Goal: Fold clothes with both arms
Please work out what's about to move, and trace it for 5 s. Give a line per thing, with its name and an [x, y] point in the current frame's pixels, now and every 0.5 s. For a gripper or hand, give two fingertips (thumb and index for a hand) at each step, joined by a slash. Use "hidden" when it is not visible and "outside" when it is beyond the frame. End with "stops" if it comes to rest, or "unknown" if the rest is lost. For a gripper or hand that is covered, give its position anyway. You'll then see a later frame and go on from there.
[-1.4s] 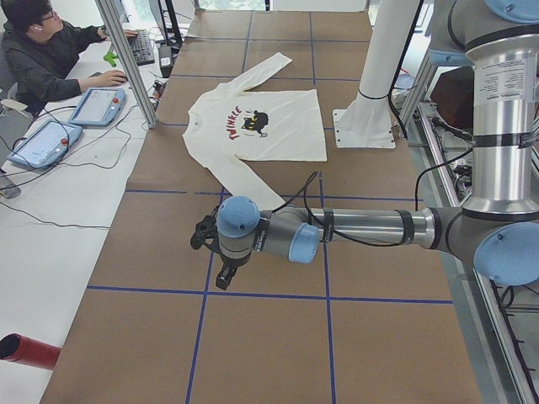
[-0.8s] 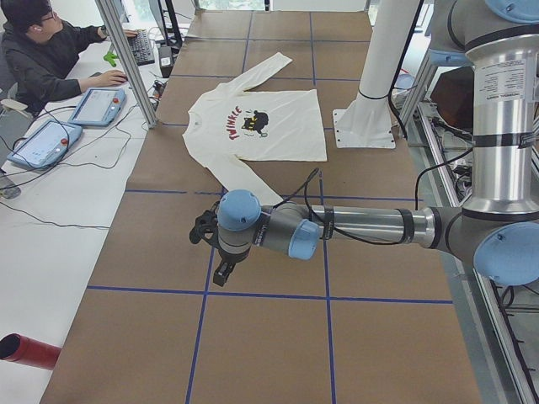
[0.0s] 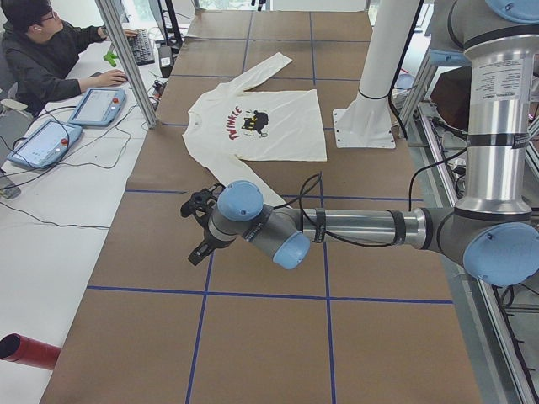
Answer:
hand on the left: [128, 35]/[138, 33] [128, 35]/[138, 33] [128, 35]/[137, 33] [128, 35]/[138, 33] [128, 35]/[138, 33] [128, 35]/[138, 33] [128, 35]/[138, 33] [128, 35]/[137, 34] [112, 40]/[119, 41] [103, 43]/[109, 44] [100, 46]/[105, 46]
hand on the right: [118, 73]/[127, 76] [118, 73]/[127, 76] [118, 73]/[127, 76] [118, 73]/[127, 76] [118, 73]/[127, 76] [118, 73]/[127, 76] [118, 73]/[127, 76] [118, 73]/[127, 76] [113, 62]/[121, 63] [111, 56]/[118, 57] [111, 58]/[119, 58]
robot's right gripper: [259, 12]/[253, 6] [262, 24]/[260, 20] [268, 44]/[268, 40] [276, 52]/[276, 47] [277, 55]/[277, 51] [276, 55]/[276, 52] [276, 55]/[276, 52] [277, 55]/[277, 52] [277, 56]/[277, 54] stops

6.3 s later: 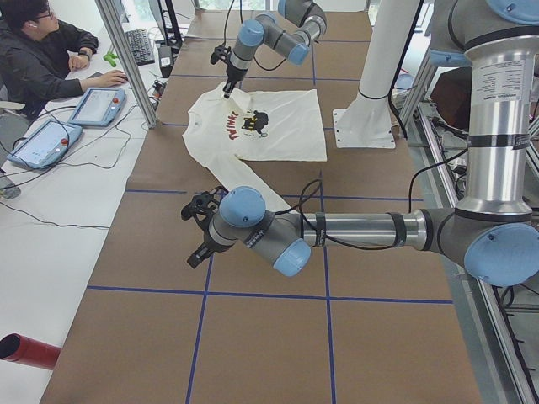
hand on the right: [118, 73]/[127, 76] [105, 59]/[115, 63] [97, 51]/[107, 55] [99, 54]/[109, 57] [99, 55]/[109, 58] stops
robot's left gripper: [196, 260]/[220, 240] [197, 262]/[220, 241] [199, 264]/[222, 243] [197, 260]/[221, 240] [200, 235]/[223, 217] [232, 226]/[250, 207] [264, 221]/[278, 203] [288, 219]/[299, 203] [293, 220]/[300, 209] [293, 222]/[300, 212] [295, 220]/[297, 217]
robot's right gripper: [227, 98]/[227, 98] [235, 125]/[235, 124] [234, 128]/[234, 127] [222, 123]/[228, 114] [213, 96]/[219, 85] [227, 64]/[228, 53] [240, 42]/[238, 32] [249, 33]/[245, 24] stops

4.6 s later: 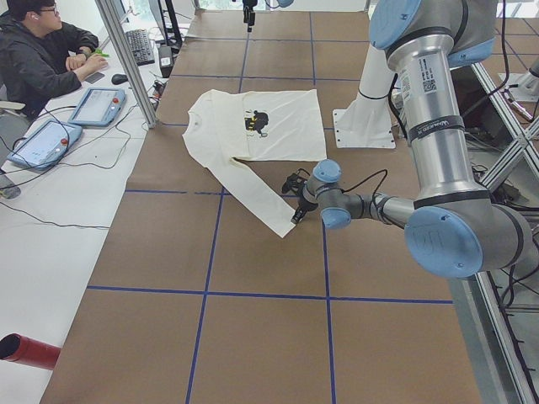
cream long-sleeved shirt: [250, 139] [250, 138] [250, 138] [251, 135] [251, 131] [252, 128] stops
green-handled tool: [101, 54] [101, 54] [101, 54] [101, 54] [101, 53] [101, 53] [101, 53] [92, 47] [83, 41] [65, 31] [46, 22]
hand on the left: [72, 59]/[67, 66] [72, 59]/[67, 66] [72, 59]/[67, 66] [72, 59]/[67, 66] [72, 59]/[67, 66] [72, 59]/[67, 66] [72, 59]/[66, 66] [66, 59]/[59, 65] [59, 58]/[52, 65] [50, 40]/[44, 42] [42, 20]/[36, 17]
hand on the right: [99, 56]/[107, 61] [99, 56]/[107, 61] [99, 56]/[107, 61] [99, 56]/[107, 61] [99, 56]/[106, 61] [99, 56]/[106, 61] [99, 51]/[108, 54] [91, 48]/[100, 51] [82, 45]/[90, 48] [65, 36]/[74, 39] [48, 26]/[58, 28]
robot's left gripper: [293, 222]/[300, 213] [295, 218]/[296, 217] [285, 205]/[285, 205] [251, 170]/[251, 169] [229, 124]/[229, 124] [215, 94]/[215, 94] [233, 98]/[233, 98] [248, 99]/[248, 99] [250, 94]/[250, 93] [236, 96]/[245, 86] [218, 117]/[231, 106]
robot's right gripper: [249, 32]/[246, 24] [249, 33]/[246, 24] [249, 33]/[246, 24] [249, 33]/[246, 24] [249, 33]/[246, 24] [249, 32]/[246, 24] [249, 32]/[246, 24] [249, 32]/[246, 24] [249, 32]/[246, 24] [246, 36]/[242, 27] [239, 54]/[235, 44]

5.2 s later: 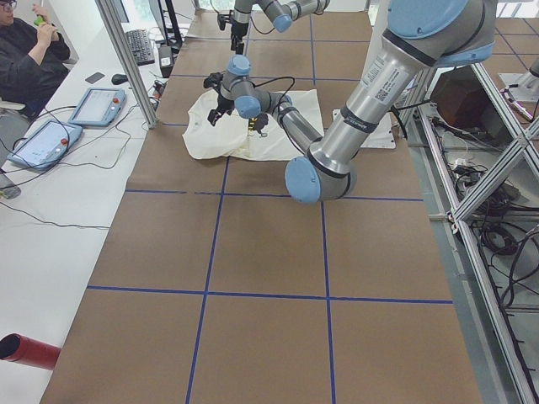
green-handled tool: [40, 19] [40, 13] [39, 8] [39, 5] [40, 4] [40, 4] [39, 3] [37, 3] [36, 4] stops
hand on the right: [43, 24]/[53, 25] [44, 52]/[53, 53] [44, 80]/[54, 80] [45, 94]/[54, 94] stops
robot's left gripper: [213, 125]/[228, 116] [205, 154]/[223, 144] [206, 161]/[225, 150] [207, 162]/[226, 151] [207, 162]/[226, 150] [208, 162]/[226, 151] [208, 161]/[226, 150] stops
robot's right gripper: [236, 62]/[233, 52] [232, 91]/[231, 79] [237, 113]/[236, 100] [241, 117]/[240, 107] [242, 118]/[241, 108] [243, 118]/[242, 110] [242, 115]/[242, 113] [237, 108]/[237, 107] [229, 95]/[228, 95] [228, 94]/[228, 93] [225, 99]/[223, 89]

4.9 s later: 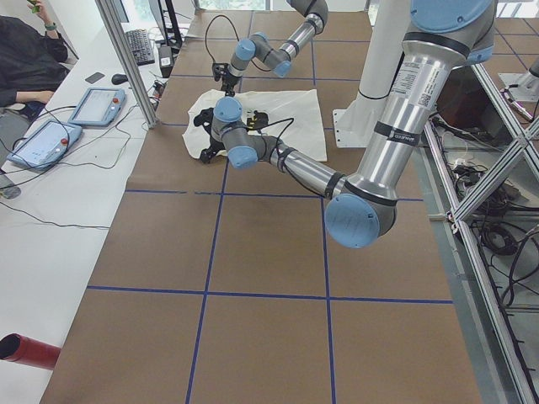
green-handled tool: [34, 6] [32, 6] [30, 6] [28, 5] [26, 4] [25, 3] [23, 3] [28, 3] [37, 3] [46, 3] [52, 3]
hand on the left: [35, 9]/[29, 5] [34, 10]/[27, 8] [33, 10]/[25, 9] [32, 10]/[24, 9] [31, 9]/[23, 9] [29, 8]/[22, 7] [28, 7]/[21, 6] [32, 7]/[26, 4] [40, 6]/[35, 3] [47, 6]/[44, 2] [54, 7]/[50, 2]
robot's left gripper: [208, 161]/[225, 148] [220, 152]/[232, 135] [270, 143]/[275, 123] [310, 153]/[310, 135] [324, 162]/[323, 149] [325, 161]/[324, 152] [324, 158]/[324, 155] [325, 159]/[324, 155] [325, 160]/[325, 155] [325, 157]/[325, 157] [323, 154]/[323, 153]
robot's right gripper: [224, 100]/[222, 91] [239, 91]/[238, 81] [275, 85]/[277, 78] [299, 86]/[302, 81] [301, 87]/[304, 82] stops

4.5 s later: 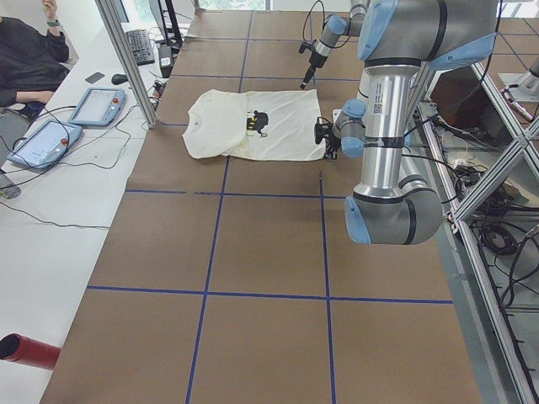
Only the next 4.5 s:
robot's left gripper: [325, 157]/[325, 157] [323, 154]/[323, 154] [323, 150]/[323, 150] [323, 149]/[323, 148] [323, 148]/[323, 148] [323, 148]/[323, 148] [323, 148]/[323, 148] [323, 146]/[323, 145] [329, 121]/[329, 120] [311, 104]/[311, 103]
robot's right gripper: [301, 89]/[304, 83] [302, 90]/[305, 84] [307, 92]/[312, 86] [309, 92]/[313, 86] [310, 92]/[314, 86] [312, 93]/[315, 88] [312, 93]/[314, 90] [311, 90]/[311, 89] [315, 66]/[316, 66] [309, 53]/[309, 53]

